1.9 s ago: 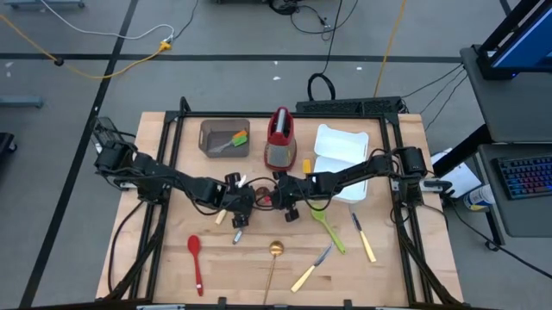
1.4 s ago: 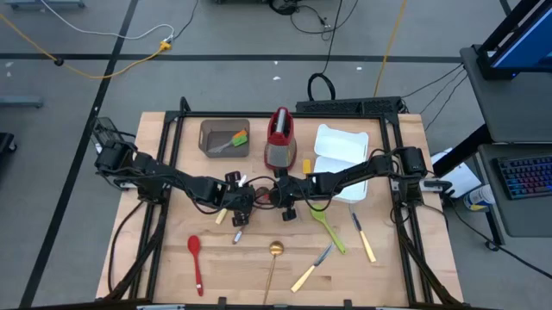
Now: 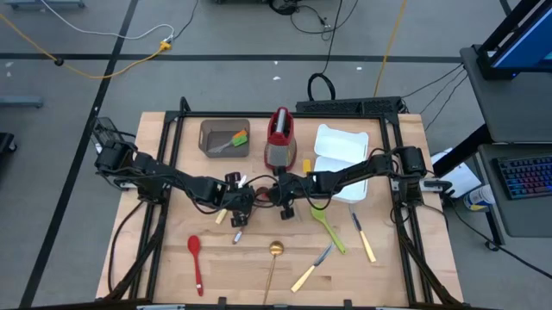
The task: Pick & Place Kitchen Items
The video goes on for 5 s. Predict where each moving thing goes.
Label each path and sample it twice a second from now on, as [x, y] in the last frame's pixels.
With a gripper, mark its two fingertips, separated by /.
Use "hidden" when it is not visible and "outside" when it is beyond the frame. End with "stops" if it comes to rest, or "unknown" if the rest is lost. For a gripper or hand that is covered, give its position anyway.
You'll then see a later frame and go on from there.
red silicone brush: [256, 200] [255, 198] [254, 196] [241, 176] [230, 156] [230, 141] [232, 136] [230, 135] stops
robot's left gripper: [250, 198]/[251, 198] [253, 194]/[253, 194] [244, 190]/[244, 190] [232, 177]/[233, 177] [224, 157]/[224, 158] [218, 146]/[219, 147] [224, 139]/[224, 140] [219, 133]/[220, 135] [218, 129]/[219, 133] [219, 134]/[221, 138] [227, 138]/[229, 141]
robot's right gripper: [264, 195]/[264, 195] [262, 192]/[262, 190] [258, 202]/[257, 195] [259, 208]/[258, 201] [258, 208]/[258, 202] [258, 208]/[258, 202] [260, 208]/[259, 202] [261, 208]/[261, 202] [262, 208]/[261, 203] [263, 203]/[263, 197] [270, 195]/[271, 188]

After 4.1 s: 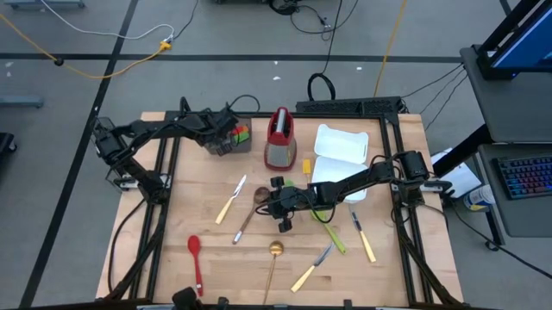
robot's left gripper: [217, 129]/[219, 133] [220, 134]/[222, 138] [227, 139]/[230, 142] [229, 139]/[232, 142] stops
robot's right gripper: [262, 208]/[261, 203] [265, 201]/[265, 195] [270, 194]/[271, 187] [273, 185]/[277, 176] [265, 181]/[269, 173] [247, 182]/[249, 171] [245, 188]/[245, 175] [255, 187]/[258, 175] [281, 182]/[287, 173] [284, 186]/[291, 177] [292, 190]/[299, 181]

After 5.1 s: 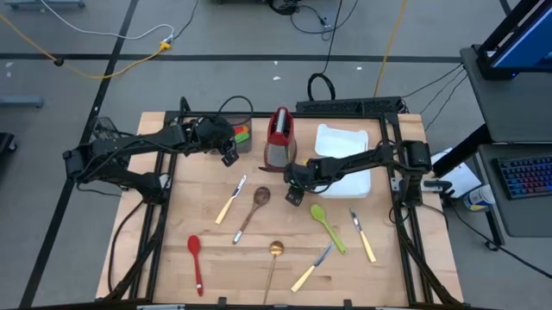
robot's right gripper: [294, 190]/[300, 181] [300, 190]/[303, 179] [295, 203]/[292, 192] [303, 197]/[299, 186] [306, 197]/[302, 190] [301, 195]/[300, 194] [303, 200]/[299, 193] [303, 199]/[297, 188] [302, 194]/[296, 184] [306, 196]/[301, 191] [298, 198]/[297, 197]

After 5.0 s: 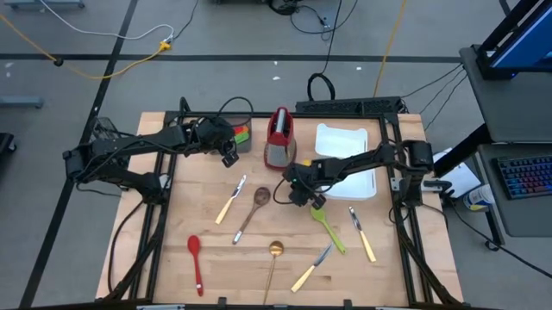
robot's left gripper: [232, 138]/[234, 141] [238, 150]/[240, 154] [251, 175]/[252, 179] [266, 182]/[266, 187] [266, 180]/[266, 184] [266, 182]/[266, 183] [253, 188]/[253, 188] [228, 168]/[228, 169] [214, 146]/[214, 147] [224, 135]/[224, 135] [219, 132]/[220, 138]
robot's right gripper: [298, 198]/[297, 197] [286, 195]/[286, 193] [285, 194]/[285, 192] [286, 189]/[286, 187] [286, 187]/[286, 185] stops

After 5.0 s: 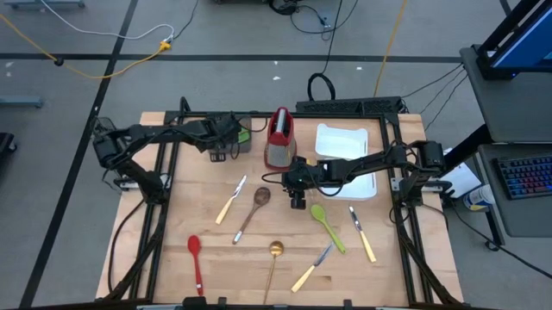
robot's right gripper: [283, 190]/[284, 182] [283, 190]/[283, 181] [283, 190]/[284, 182] [283, 190]/[284, 181] [288, 177]/[291, 169] [299, 167]/[305, 162] [306, 168]/[313, 164] [303, 167]/[310, 164] stops

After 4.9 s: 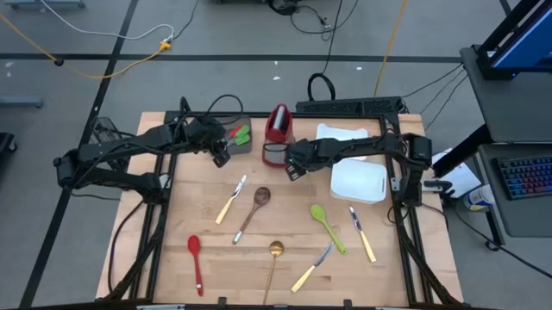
yellow silicone brush: hidden hidden hidden hidden hidden hidden [265, 184] [260, 182] [255, 179] [251, 177] [251, 175]
robot's left gripper: [223, 137]/[227, 143] [224, 137]/[227, 143] [224, 137]/[227, 143] [224, 138]/[227, 143] [230, 149]/[233, 155] [223, 153]/[225, 159] [232, 171]/[233, 177] [234, 178]/[234, 184] [241, 175]/[241, 182] [253, 176]/[253, 187] [254, 177]/[254, 185]
robot's right gripper: [303, 166]/[311, 162] [302, 169]/[312, 164] [305, 172]/[313, 167] [304, 171]/[308, 169] [292, 178]/[296, 175] [281, 176]/[284, 171] [257, 186]/[259, 181] [245, 178]/[246, 172] [244, 173]/[245, 167] stops

